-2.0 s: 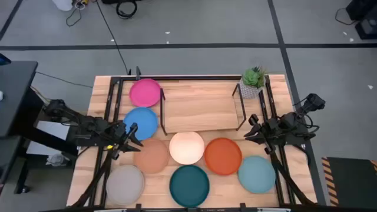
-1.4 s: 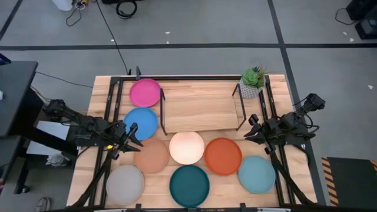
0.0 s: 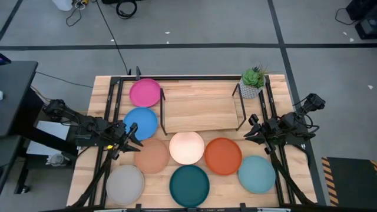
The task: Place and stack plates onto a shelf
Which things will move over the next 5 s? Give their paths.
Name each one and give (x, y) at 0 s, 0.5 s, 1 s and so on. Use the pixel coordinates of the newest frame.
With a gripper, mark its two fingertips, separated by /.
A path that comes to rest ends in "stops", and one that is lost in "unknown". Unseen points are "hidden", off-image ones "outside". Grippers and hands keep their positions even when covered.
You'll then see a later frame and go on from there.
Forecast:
orange plate: (223, 156) (223, 156) (223, 156) (223, 156) (223, 156) (223, 156) (223, 156) (223, 155) (222, 155) (222, 157) (216, 154)
robot's left gripper: (143, 147)/(141, 151) (143, 146)/(141, 150) (149, 128)/(149, 132) (151, 127)/(150, 131) stops
robot's right gripper: (245, 139)/(244, 137) (245, 139)/(244, 137) (249, 133)/(248, 131) (247, 121)/(247, 119) (230, 141)/(230, 140) (220, 157)/(220, 156) (221, 177)/(221, 174) (227, 177)/(227, 171) (228, 173)/(228, 173) (227, 175)/(227, 175) (223, 174)/(223, 174)

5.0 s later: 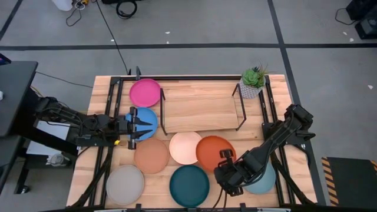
orange plate: (216, 154) (211, 143) (213, 133) (215, 124) (217, 115) stops
robot's right gripper: (223, 174)/(223, 174) (220, 162)/(220, 162) (221, 150)/(221, 150) (221, 143)/(221, 143) (221, 134)/(221, 133) (221, 130)/(221, 130) (222, 130)/(222, 130) (222, 131)/(221, 129) (221, 137)/(221, 132) (217, 166)/(214, 162) (214, 180)/(211, 178)

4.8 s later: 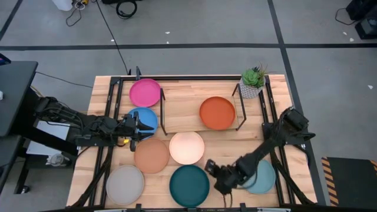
dark teal plate: (189, 186) (189, 186) (189, 186) (190, 184) (190, 179) (191, 175) (196, 154) (205, 128) (217, 114) stops
robot's right gripper: (214, 176)/(210, 173) (214, 183)/(211, 182) (211, 187)/(208, 186) (209, 188)/(207, 187) (208, 188)/(208, 188) (207, 182)/(207, 182) (212, 164)/(212, 164) (215, 144)/(215, 144) (221, 132)/(221, 132) (221, 130)/(221, 130) (219, 129)/(218, 127)

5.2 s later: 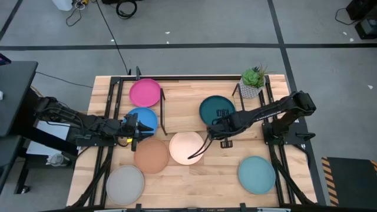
cream plate: (187, 148) (187, 148) (187, 148) (187, 148) (187, 148) (187, 148) (189, 152) (190, 160) (185, 141) (181, 132) (181, 128)
robot's left gripper: (154, 130)/(154, 134) (154, 130)/(154, 133) (150, 144)/(148, 148) (158, 152)/(156, 157) (166, 158)/(165, 162) (165, 158)/(164, 162) (165, 158)/(164, 162) (165, 158)/(164, 162) (165, 161)/(163, 166) (163, 165)/(161, 170) (163, 165)/(161, 170)
robot's right gripper: (220, 131)/(219, 127) (209, 150)/(207, 147) (205, 159)/(203, 156) (205, 163)/(204, 160) (201, 163)/(199, 158) (202, 160)/(200, 156) (203, 158)/(202, 156) (202, 174)/(201, 173) (195, 155)/(194, 155) (190, 146)/(190, 145) (188, 132)/(188, 132)

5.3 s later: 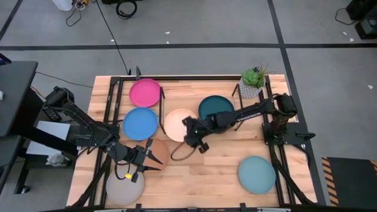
cream plate: (181, 125) (181, 125) (181, 125) (179, 117) (177, 111) stops
robot's left gripper: (163, 165)/(161, 170) (164, 162)/(163, 167) (166, 158)/(164, 163) (166, 158)/(164, 163) (166, 158)/(164, 163) (166, 157)/(164, 162) (168, 152)/(167, 157) (168, 152)/(167, 157) (169, 152)/(168, 156) (171, 147)/(170, 151) (171, 146)/(170, 151)
robot's right gripper: (186, 140)/(186, 139) (185, 151)/(184, 149) (187, 145)/(186, 142) (186, 132)/(185, 129) (186, 124)/(185, 122) (199, 143)/(198, 140) (233, 158)/(232, 153) (238, 177)/(239, 173) (247, 187)/(250, 183) (250, 195)/(253, 191) (253, 195)/(254, 193)

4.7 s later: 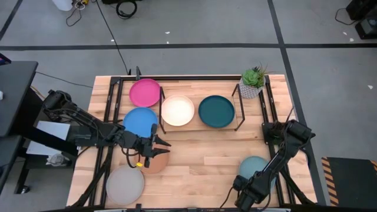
light blue plate: (257, 174) (256, 175) (223, 164) (206, 144) (188, 124) (180, 114) (178, 110) stops
robot's left gripper: (171, 146)/(170, 151) (171, 146)/(170, 151) (170, 151)/(169, 156) (166, 159)/(165, 164) (162, 164)/(161, 169) stops
robot's right gripper: (252, 196)/(254, 192) (253, 194)/(253, 193) (232, 181)/(232, 181) (213, 157)/(213, 157) (202, 135)/(202, 135) (192, 123)/(192, 123) (191, 119)/(190, 118) (190, 118)/(188, 116) (186, 115)/(185, 112) (189, 118)/(188, 115) (190, 124)/(189, 121)

